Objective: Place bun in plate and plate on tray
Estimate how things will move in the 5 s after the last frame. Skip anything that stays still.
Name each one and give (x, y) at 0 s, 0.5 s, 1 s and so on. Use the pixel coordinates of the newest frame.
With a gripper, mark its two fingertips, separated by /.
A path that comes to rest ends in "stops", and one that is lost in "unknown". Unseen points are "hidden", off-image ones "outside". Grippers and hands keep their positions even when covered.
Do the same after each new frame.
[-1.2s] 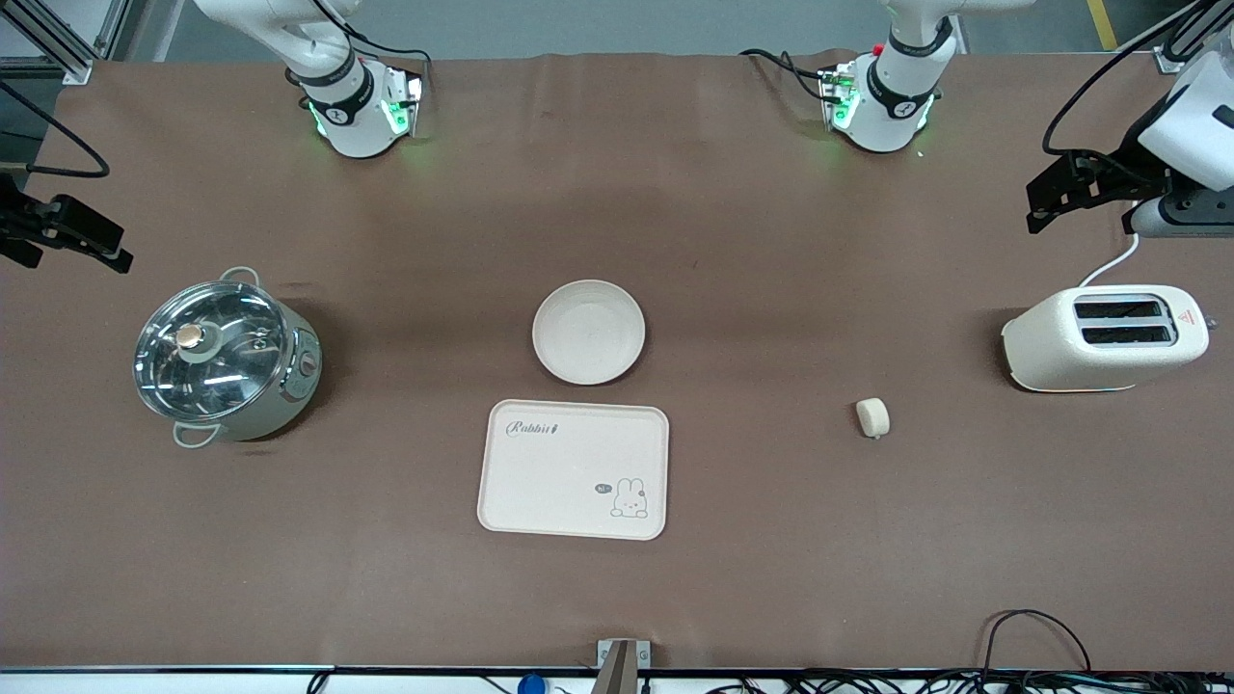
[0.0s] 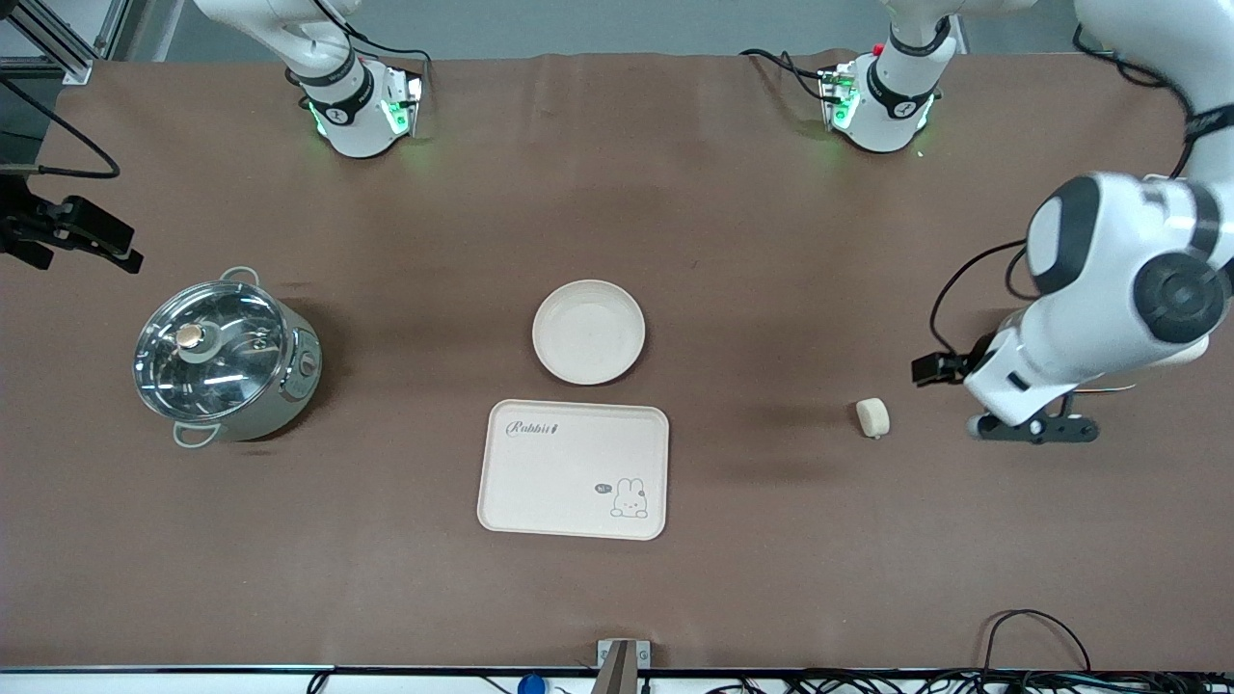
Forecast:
small cream bun: (872, 416) (872, 416) (872, 416) (852, 414) (804, 408) hidden hidden hidden (600, 343) stops
robot's left gripper: (922, 379)/(987, 381) (880, 416)/(935, 408) (861, 423)/(909, 411) (855, 428)/(882, 419) (810, 421)/(821, 416) (674, 369)/(686, 363) (590, 332)/(603, 326) (576, 352)/(604, 337) (607, 383)/(654, 356) (780, 411)/(840, 386) (972, 376)/(1052, 364)
robot's right gripper: (53, 262)/(135, 266) (96, 263)/(174, 265) (226, 315)/(283, 314) (345, 335)/(388, 338) (425, 358)/(461, 358) (444, 364)/(476, 360) (473, 339)/(508, 332) (511, 330)/(539, 325) (513, 332)/(536, 329) (527, 329)/(546, 327) (541, 327)/(543, 327)

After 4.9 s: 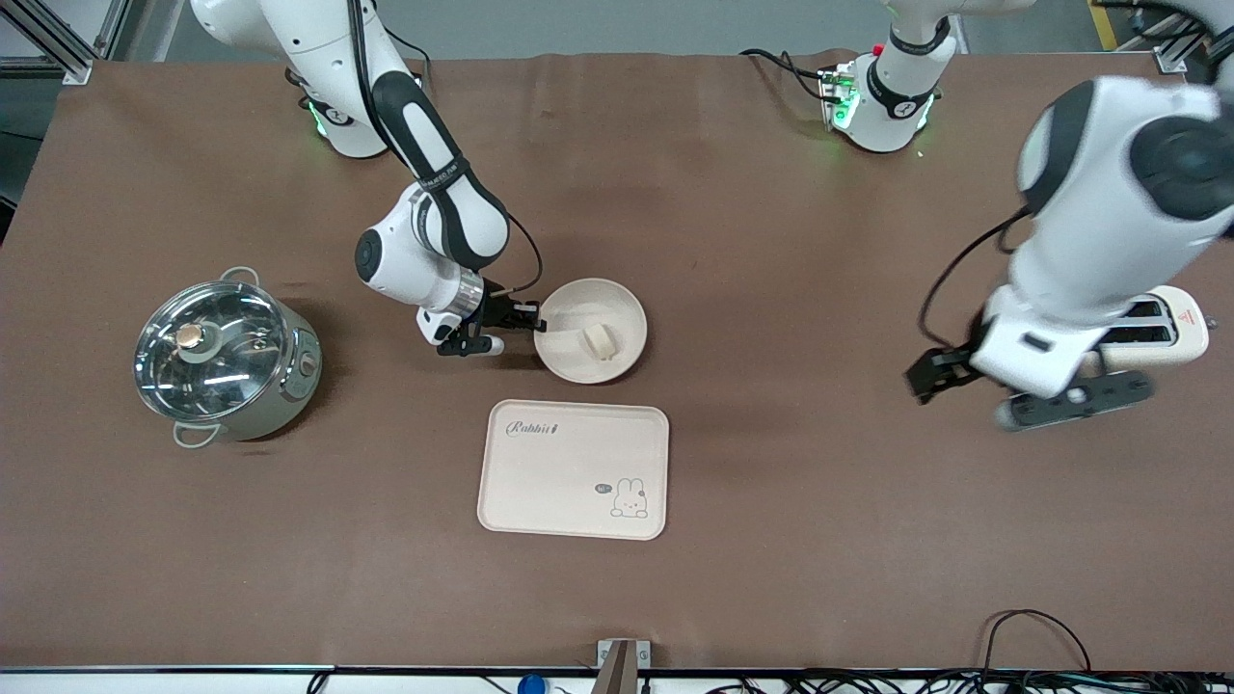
small cream bun: (600, 343) (602, 351) (595, 383) (570, 456) (564, 478) stops
round cream plate: (588, 332) (595, 341) (591, 374) (566, 448) (561, 470) stops
robot's left gripper: (924, 396)/(997, 380) (1023, 306)/(1112, 300) (1052, 244)/(1146, 241) (1047, 223)/(1137, 224) (1035, 224)/(1124, 223) (1033, 227)/(1120, 226) (1033, 231)/(1120, 230) stops
robot's right gripper: (541, 327)/(544, 326) (546, 330)/(548, 330) (545, 353)/(546, 353) (518, 435)/(520, 435) (513, 464)/(515, 464) (510, 461)/(518, 463) (500, 443)/(534, 452) (476, 442)/(516, 454) (352, 442)/(408, 445) (201, 407)/(268, 403) (49, 306)/(125, 301)

